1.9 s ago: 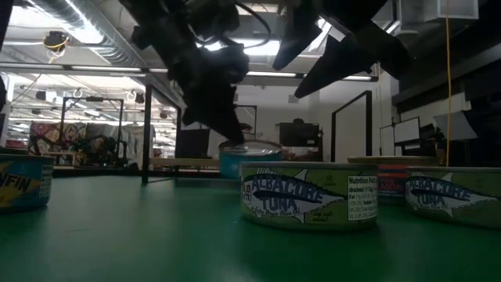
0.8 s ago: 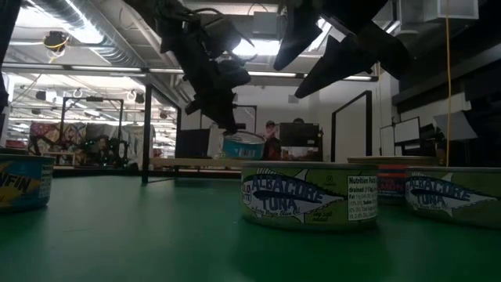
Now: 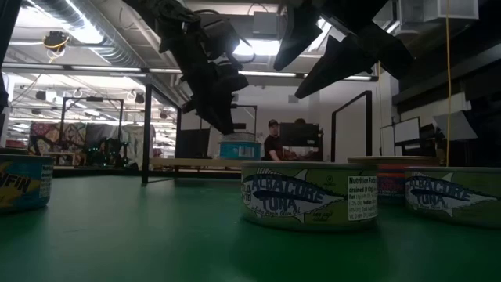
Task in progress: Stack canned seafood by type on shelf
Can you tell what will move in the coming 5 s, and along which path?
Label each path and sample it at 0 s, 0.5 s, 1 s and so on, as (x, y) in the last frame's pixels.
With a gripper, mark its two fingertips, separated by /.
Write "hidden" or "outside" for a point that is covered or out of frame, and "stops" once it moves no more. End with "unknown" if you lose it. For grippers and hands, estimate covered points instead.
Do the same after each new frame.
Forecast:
robot's left gripper: (228, 133)/(232, 132) (233, 96)/(236, 94) (243, 44)/(243, 38) (279, 3)/outside (277, 107)/(269, 106) (273, 146)/(265, 151) (269, 175)/(261, 181) (269, 176)/(268, 176) (279, 158)/(279, 158) (288, 120)/(288, 120) (290, 108)/(290, 108)
robot's right gripper: (298, 95)/(277, 70) (318, 106)/(295, 82) (344, 108)/(319, 87) (396, 74)/(363, 60) (403, 87)/(359, 77) (365, 101)/(329, 90) (357, 102)/(322, 92) (354, 105)/(319, 94) (336, 135)/(310, 113) (326, 147)/(305, 121) (316, 140)/(301, 112)

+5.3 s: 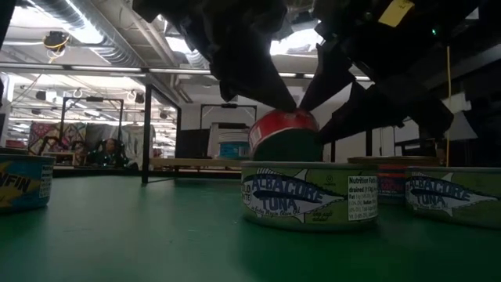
red can: (286, 140) (294, 134) (294, 134) (290, 136) (291, 129) (289, 141) (283, 145) (279, 146) (278, 149) (276, 153) (276, 154)
robot's left gripper: (293, 105)/(293, 105) (299, 97)/(299, 97) (298, 95)/(299, 94) (269, 41)/(268, 30) (229, 26)/(225, 15) (226, 30)/(221, 21) (226, 30)/(221, 21) (226, 31)/(221, 21) (226, 31)/(221, 21) (226, 31)/(221, 21) (220, 29)/(216, 16)
robot's right gripper: (317, 141)/(301, 113) (315, 138)/(304, 119) (316, 138)/(306, 123) (305, 135)/(298, 122) (302, 130)/(296, 119) (298, 144)/(294, 135) (289, 146)/(286, 139) (284, 149)/(281, 140) (283, 149)/(279, 138) (287, 147)/(284, 134) (292, 145)/(291, 132)

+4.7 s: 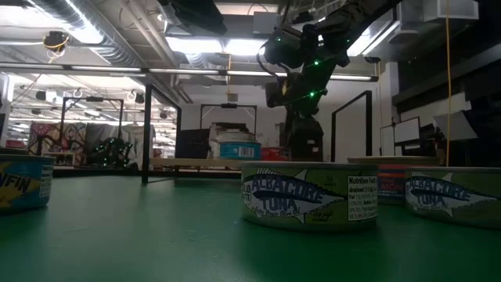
blue and pink salmon can: (2, 173) (2, 173) (2, 173) (2, 173) (2, 173) (2, 173) (2, 173) (11, 174) (91, 173) (153, 171) (175, 164)
robot's left gripper: (226, 31)/(221, 21) (207, 26)/(202, 11) (93, 55)/(89, 37) (6, 102)/(1, 100) outside outside outside (5, 156)/(5, 156) (92, 155)/(92, 155) (172, 147)/(172, 147) (188, 139)/(189, 139)
robot's right gripper: (289, 144)/(287, 131) (296, 143)/(293, 129) (300, 136)/(294, 120) (286, 139)/(277, 123) (278, 131)/(269, 115) (278, 131)/(269, 115) (278, 131)/(269, 114) (259, 118)/(248, 109) (256, 115)/(245, 106) (258, 109)/(240, 103) (243, 125)/(227, 114)

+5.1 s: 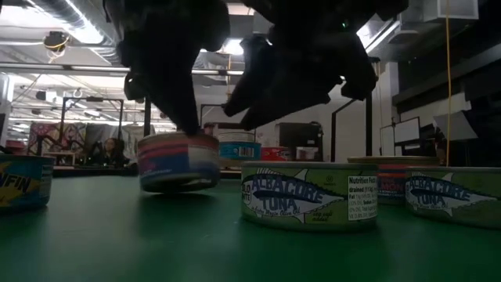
blue and pink salmon can: (179, 162) (193, 155) (200, 150) (200, 150) (195, 151) (195, 177) (195, 177) (197, 177) (203, 177) (210, 169) (215, 152)
robot's left gripper: (192, 131)/(192, 131) (206, 110)/(206, 110) (210, 102)/(210, 102) (210, 102)/(210, 102) (209, 102)/(209, 102) (211, 102)/(211, 102) (185, 92)/(177, 80) (189, 146)/(173, 150) (193, 158)/(189, 161) (208, 142)/(208, 142) (221, 108)/(221, 108)
robot's right gripper: (243, 124)/(227, 113) (241, 107)/(224, 88) (243, 107)/(228, 88) (244, 115)/(230, 96) (243, 145)/(229, 120) (240, 147)/(228, 121) (241, 147)/(228, 122) (241, 148)/(228, 122) (241, 148)/(229, 122) (242, 149)/(227, 121) (243, 152)/(227, 116)

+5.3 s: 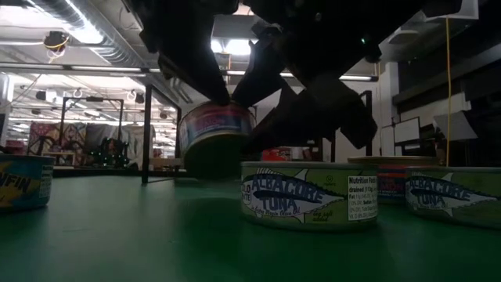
blue and pink salmon can: (218, 141) (227, 128) (222, 121) (203, 106) (192, 102) (191, 116) (190, 129) (190, 136) (192, 138) (194, 141) (193, 144)
robot's left gripper: (224, 101)/(224, 101) (232, 84)/(232, 84) (232, 77)/(232, 70) (190, 20)/(187, 4) (177, 11)/outside stops
robot's right gripper: (242, 149)/(229, 113) (240, 142)/(231, 115) (236, 134)/(229, 113) (209, 113)/(208, 96) (192, 104)/(193, 91) (193, 117)/(196, 105) (193, 141)/(194, 128) (196, 142)/(197, 129) (198, 147)/(201, 127) (198, 149)/(200, 129) (198, 143)/(199, 126)

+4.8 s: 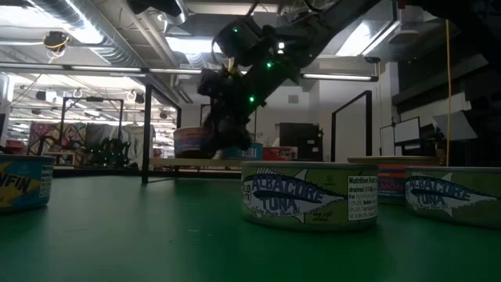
blue and pink salmon can: hidden hidden hidden hidden hidden hidden hidden hidden (0, 169) (54, 166) (114, 168)
robot's left gripper: (179, 12)/outside (178, 12)/outside outside outside outside outside outside outside outside (45, 143)/(45, 143) (124, 146)/(124, 146)
robot's right gripper: (201, 150)/(201, 132) (206, 150)/(204, 133) (198, 140)/(196, 119) (189, 137)/(182, 112) (189, 137)/(181, 111) (189, 137)/(181, 111) (187, 137)/(178, 112) (182, 137)/(173, 115) (178, 133)/(161, 115) (178, 132)/(159, 115) (180, 136)/(165, 113)

